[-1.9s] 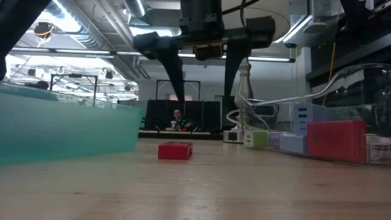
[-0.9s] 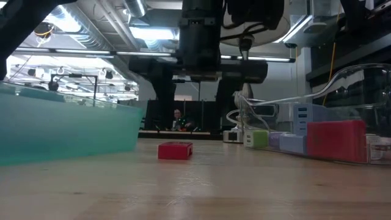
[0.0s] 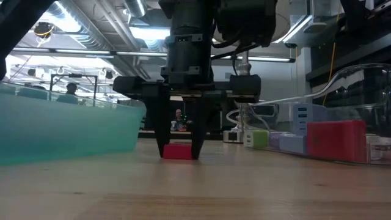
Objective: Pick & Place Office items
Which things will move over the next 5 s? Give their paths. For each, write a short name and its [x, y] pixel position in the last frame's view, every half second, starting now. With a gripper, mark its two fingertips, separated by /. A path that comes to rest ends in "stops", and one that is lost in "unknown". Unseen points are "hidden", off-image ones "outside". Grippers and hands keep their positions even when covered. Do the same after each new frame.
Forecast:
small red charger: [178, 151] [247, 76] hidden hidden hidden hidden hidden [82, 19] [77, 86] [73, 139] [73, 139]
teal plastic bin: [65, 125] [65, 125] [65, 125] [65, 125] [65, 125] [65, 125] [65, 125] [64, 125] [59, 125] [55, 125] [55, 125]
robot's left gripper: [166, 167]/[189, 170] [240, 91]/[258, 83] outside outside outside outside outside [79, 36]/[73, 12] [36, 114]/[38, 96] [69, 48]/outside outside

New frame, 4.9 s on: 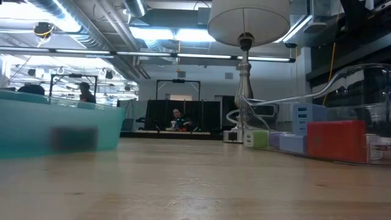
robot's left gripper: outside outside outside outside outside outside outside outside outside [80, 3]/outside [103, 24]/[90, 6]
robot's right gripper: outside outside outside outside outside outside outside outside outside outside/[333, 3] outside/[321, 14]

